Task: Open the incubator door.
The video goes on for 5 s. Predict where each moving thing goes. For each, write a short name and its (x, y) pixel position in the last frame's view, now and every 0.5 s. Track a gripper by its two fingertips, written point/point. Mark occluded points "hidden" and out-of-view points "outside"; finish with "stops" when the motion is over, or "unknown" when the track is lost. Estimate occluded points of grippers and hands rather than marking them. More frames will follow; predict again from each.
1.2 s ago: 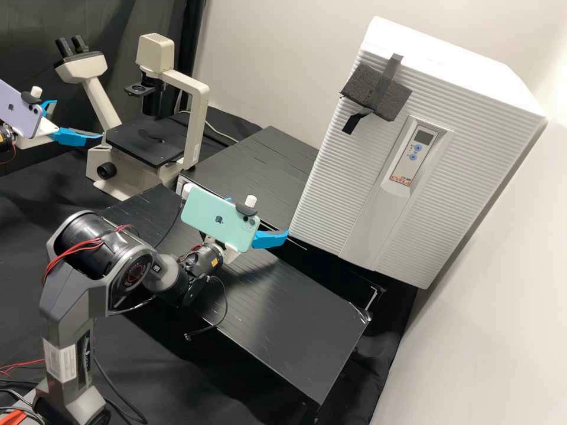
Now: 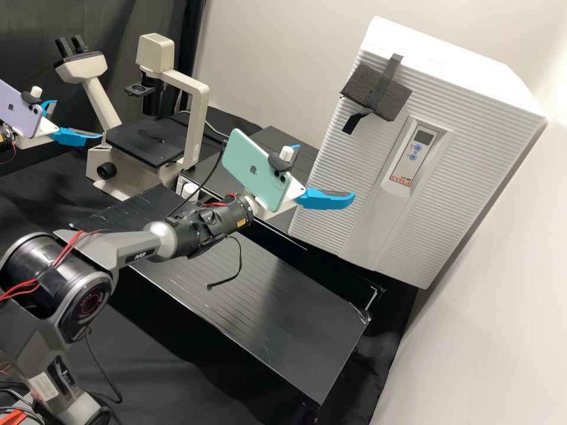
white ribbed incubator door: (408, 168) (408, 168) (408, 168) (408, 168) (408, 168) (408, 168) (408, 168) (408, 173) (408, 181) (412, 191) (430, 210)
robot's right gripper: (346, 199)/(294, 151) (356, 187)/(306, 142) (350, 179)/(319, 151) (353, 181)/(322, 153) (350, 182)/(319, 154) (348, 180)/(316, 154) (349, 182)/(316, 155) (353, 198)/(318, 168) (362, 233)/(307, 177) (368, 271)/(321, 208) (368, 336)/(351, 245)

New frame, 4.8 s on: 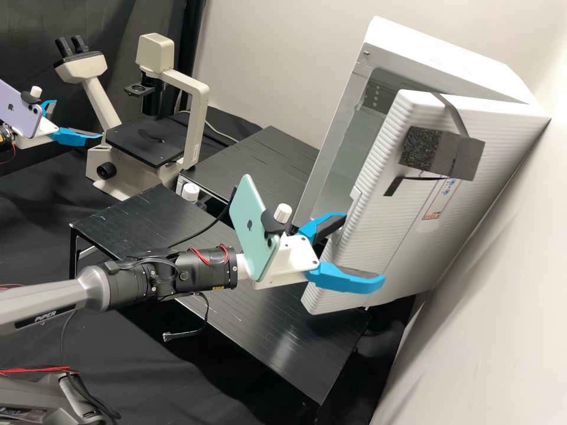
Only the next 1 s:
white ribbed incubator door: (419, 200) (447, 224) (431, 212)
robot's right gripper: (368, 302)/(333, 224) (361, 351)/(354, 255) (337, 286)/(313, 196)

